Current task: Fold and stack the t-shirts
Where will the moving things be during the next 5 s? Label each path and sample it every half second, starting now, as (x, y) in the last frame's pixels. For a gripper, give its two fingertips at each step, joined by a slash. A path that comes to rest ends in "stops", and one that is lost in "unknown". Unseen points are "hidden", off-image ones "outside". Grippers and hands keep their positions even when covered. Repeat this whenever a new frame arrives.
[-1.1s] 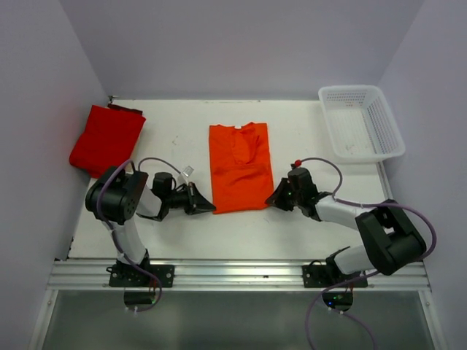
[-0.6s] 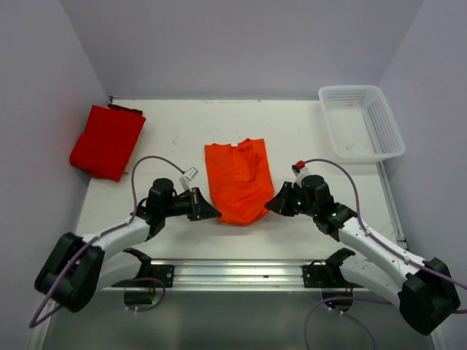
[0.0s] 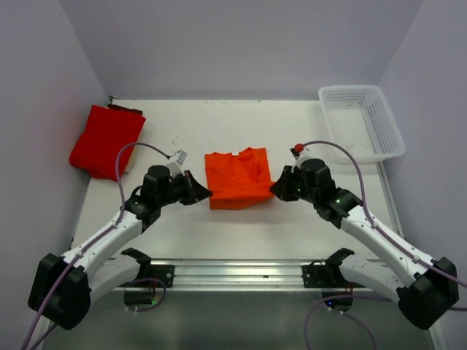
orange t-shirt: (238, 179) (234, 170) (231, 138) (231, 123) (231, 123) (231, 125) (243, 156) (251, 171) (255, 178) (255, 178) (266, 175)
robot's left gripper: (211, 193)/(211, 193) (203, 169)/(203, 169) (203, 130)/(203, 130) (191, 95)/(207, 89) (200, 106)/(212, 102) (217, 128)/(217, 128) (214, 174)/(214, 174) (225, 211)/(228, 211) (205, 196)/(224, 192) (222, 183)/(237, 179) (237, 175)/(250, 171)
robot's right gripper: (272, 188)/(272, 188) (258, 164)/(259, 164) (254, 130)/(254, 130) (249, 112)/(271, 113) (243, 103)/(243, 103) (237, 131)/(237, 131) (248, 162)/(248, 162) (264, 182)/(264, 182) stops

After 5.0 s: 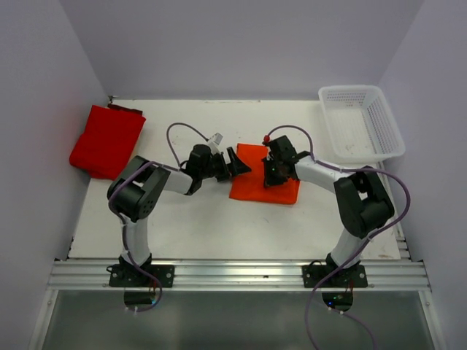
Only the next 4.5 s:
orange t-shirt: (266, 175) (268, 176) (265, 175) (246, 168) (227, 161) (186, 151) (147, 142) (119, 137) stops
robot's left gripper: (237, 175)/(250, 171) (246, 179)/(257, 175) (254, 178)/(254, 177) (242, 178)/(243, 178) (216, 150)/(217, 150) (158, 100)/(159, 99) (107, 113)/(108, 113) (105, 154)/(109, 148) (103, 151)/(115, 130) (156, 160)/(173, 159)
robot's right gripper: (265, 185)/(265, 185) (265, 186)/(265, 186) (264, 187)/(264, 187) (258, 181)/(261, 180) (262, 176)/(267, 175) (264, 182)/(266, 181) (264, 185)/(265, 184) (264, 189)/(267, 188) (258, 191)/(275, 186) (264, 189)/(285, 185)

